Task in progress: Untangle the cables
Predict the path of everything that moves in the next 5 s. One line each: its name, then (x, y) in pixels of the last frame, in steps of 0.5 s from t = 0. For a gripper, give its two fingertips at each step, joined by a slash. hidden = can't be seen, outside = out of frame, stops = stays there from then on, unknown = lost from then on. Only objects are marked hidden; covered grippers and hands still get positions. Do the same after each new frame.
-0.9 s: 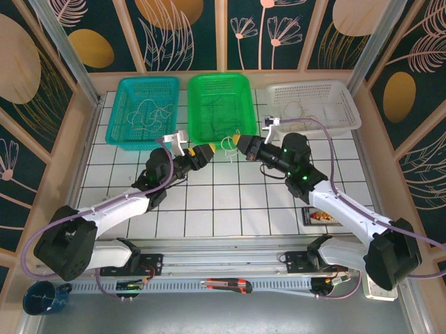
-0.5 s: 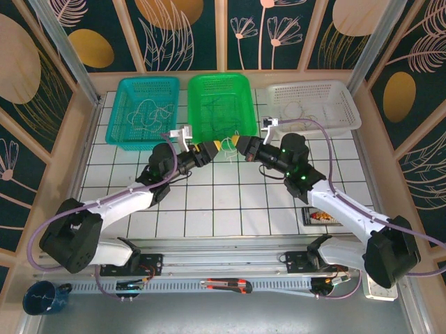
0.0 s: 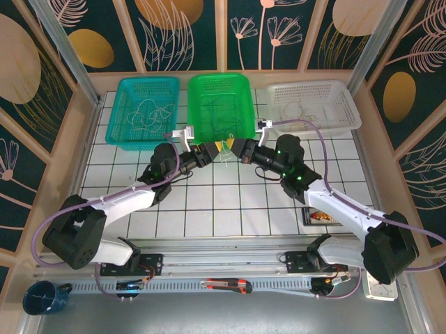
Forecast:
white cable: (226, 150) (224, 150) (226, 139) (227, 136) (228, 135) (228, 135) (221, 132) (198, 123) (156, 88) (152, 96) (153, 108)
robot's left gripper: (215, 145)/(220, 144) (218, 145)/(218, 145) (216, 132)/(216, 132) (215, 126)/(215, 126) (215, 125)/(215, 125) (215, 125)/(215, 125) (185, 96)/(185, 96) (162, 85)/(163, 85) (134, 54)/(134, 54) (120, 59)/(120, 59) (120, 94)/(141, 84)
robot's right gripper: (228, 142)/(228, 142) (226, 143)/(226, 143) (225, 149)/(232, 149) (225, 155)/(233, 156) (231, 149)/(240, 151) (233, 151)/(233, 151) (253, 169)/(253, 169) (250, 163)/(252, 164) (246, 155)/(254, 157) (256, 138)/(267, 141) (263, 136)/(279, 139)

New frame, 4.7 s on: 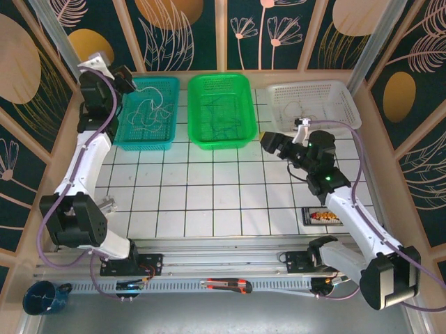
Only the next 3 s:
white cable: (153, 102) (154, 114) (152, 120) stops
robot's left gripper: (122, 68)/(123, 68) (118, 97)/(140, 88) (117, 138)/(141, 133) (110, 153)/(135, 146) (117, 158)/(141, 153) (121, 151)/(145, 148) (121, 151)/(146, 148)
robot's right gripper: (261, 135)/(272, 137) (268, 135)/(286, 140) (296, 144)/(320, 153) (309, 152)/(333, 161) (306, 150)/(331, 157) (304, 148)/(328, 152) (303, 148)/(327, 152)

